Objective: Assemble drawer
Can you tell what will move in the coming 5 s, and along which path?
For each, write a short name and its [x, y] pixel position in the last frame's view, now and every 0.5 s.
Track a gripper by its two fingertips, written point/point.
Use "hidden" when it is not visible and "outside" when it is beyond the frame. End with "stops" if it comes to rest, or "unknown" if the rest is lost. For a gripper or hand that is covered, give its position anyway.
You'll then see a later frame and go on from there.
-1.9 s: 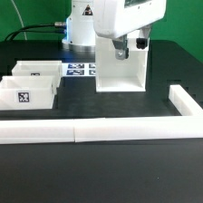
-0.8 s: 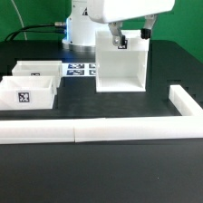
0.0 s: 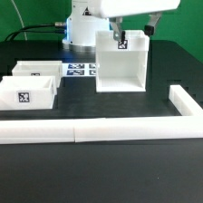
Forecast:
white drawer housing box: [122, 61] [122, 61] [122, 61] [122, 61] [122, 61] [122, 61] [123, 60] [123, 61] [126, 70] [123, 82] [122, 83]
gripper: [122, 39]/[147, 35] [125, 27]/[152, 26] [125, 26]/[153, 26] [133, 34]/[160, 34] [130, 39]/[157, 39] [136, 40]/[147, 40] [141, 40]/[143, 40] [141, 40]/[143, 40] [147, 47]/[149, 47] [142, 57]/[144, 57] [143, 58]/[145, 58]

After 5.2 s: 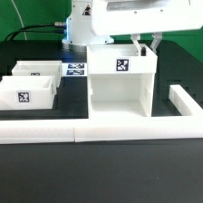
white drawer housing box: [121, 83] [121, 81] [130, 78] [146, 76] [150, 76] [159, 82] [165, 87] stops
gripper: [145, 58]/[147, 57] [154, 61]/[156, 61] [159, 59]/[161, 59] [169, 61]/[171, 61] [172, 61]/[173, 61] [180, 68]/[181, 68] [188, 75]/[189, 76] [186, 73]/[193, 77] [183, 70]/[199, 79] [165, 47]/[195, 48] [154, 49]/[190, 48]

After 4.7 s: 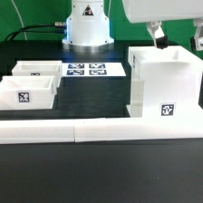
gripper: [164, 48]/[195, 49] [139, 44]/[180, 42] [128, 46]/[167, 39] [83, 43]/[119, 36] [83, 43]/[118, 37] [62, 54]/[95, 51] [58, 59]/[90, 57] [38, 75]/[70, 71] [37, 90]/[68, 88] [41, 94]/[67, 92] [52, 93]/[56, 93]

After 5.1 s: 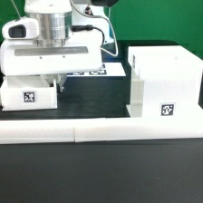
white drawer tray with knob: [29, 93] [36, 89] [49, 85] [56, 90] [61, 92] [74, 95] [83, 98] [87, 100] [91, 102] [94, 102] [101, 103]
gripper: [53, 93]/[55, 93] [62, 88]/[64, 88] [70, 84]/[72, 84] [74, 86]/[75, 86] [72, 87]/[74, 86] [76, 89]/[77, 89] [74, 91]/[74, 90] [74, 93]/[74, 92] [80, 97]/[80, 96] [83, 97]/[84, 97] [90, 97]/[90, 96]

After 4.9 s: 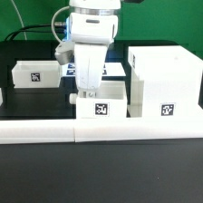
white drawer tray with knob: [101, 103] [101, 103] [104, 104] [106, 105] [111, 106] [114, 106] [115, 106] [116, 106] [117, 106] [119, 107] [121, 107]
gripper: [91, 97]/[91, 96] [90, 97]/[90, 96] [93, 98]/[93, 97] [95, 99]/[95, 98] [96, 100]/[96, 99] [102, 101]/[102, 100] [103, 101]/[102, 101] [103, 102]/[103, 101] [103, 102]/[103, 101] [105, 102]/[105, 101] [106, 102]/[106, 101]

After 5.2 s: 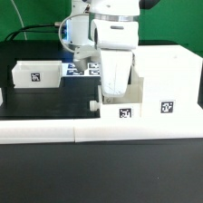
gripper: [107, 102]/[107, 102] [107, 103]/[107, 101] [110, 97]/[107, 86] [97, 84]/[96, 73] [86, 85]/[85, 73] [71, 101]/[70, 88] [86, 108]/[86, 93] [87, 108]/[90, 92] [87, 108]/[88, 93] [95, 111]/[93, 95] [98, 111]/[96, 95]

